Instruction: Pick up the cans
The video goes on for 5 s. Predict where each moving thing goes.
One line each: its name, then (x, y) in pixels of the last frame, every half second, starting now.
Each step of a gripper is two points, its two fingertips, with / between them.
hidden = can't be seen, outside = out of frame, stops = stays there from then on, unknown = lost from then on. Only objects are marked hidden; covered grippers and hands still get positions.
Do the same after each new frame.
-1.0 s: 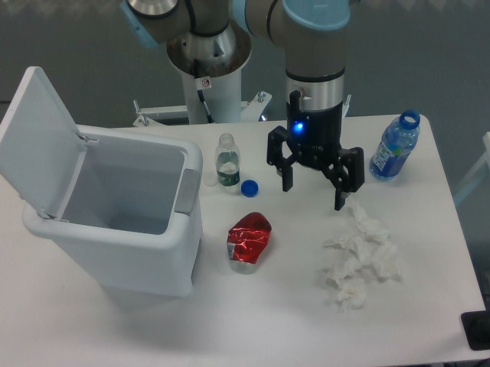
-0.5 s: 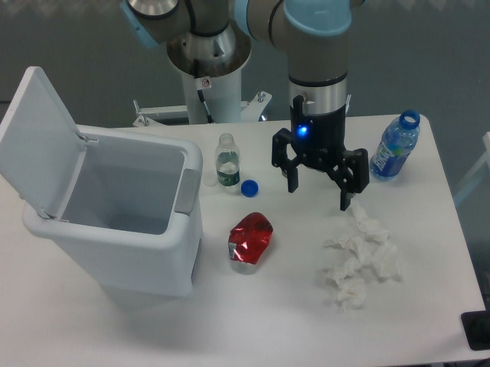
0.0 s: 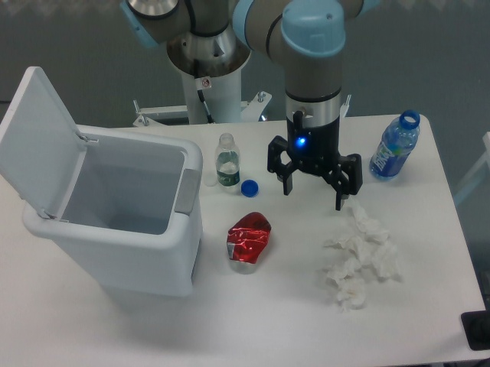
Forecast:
gripper: (335, 208)/(287, 194) (327, 211)/(279, 205) (306, 230)/(261, 229) (292, 244)/(249, 242) (278, 254)/(235, 250) (271, 254)/(230, 250) (270, 259)/(229, 254) (268, 262)/(228, 257) (268, 264)/(228, 257) (267, 263)/(228, 256) (264, 264)/(225, 257)

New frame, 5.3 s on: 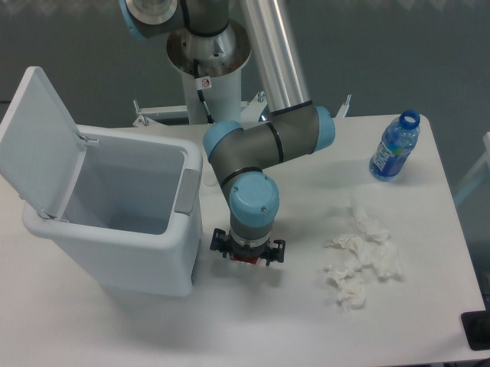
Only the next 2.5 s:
crushed red can: (250, 242) (250, 242) (252, 242) (271, 237) (291, 233) (314, 224)
gripper: (267, 260)/(228, 253) (264, 260)/(226, 253) (260, 260)/(229, 254) (259, 261)/(235, 257) (276, 266)/(251, 257) (315, 247)/(291, 234)

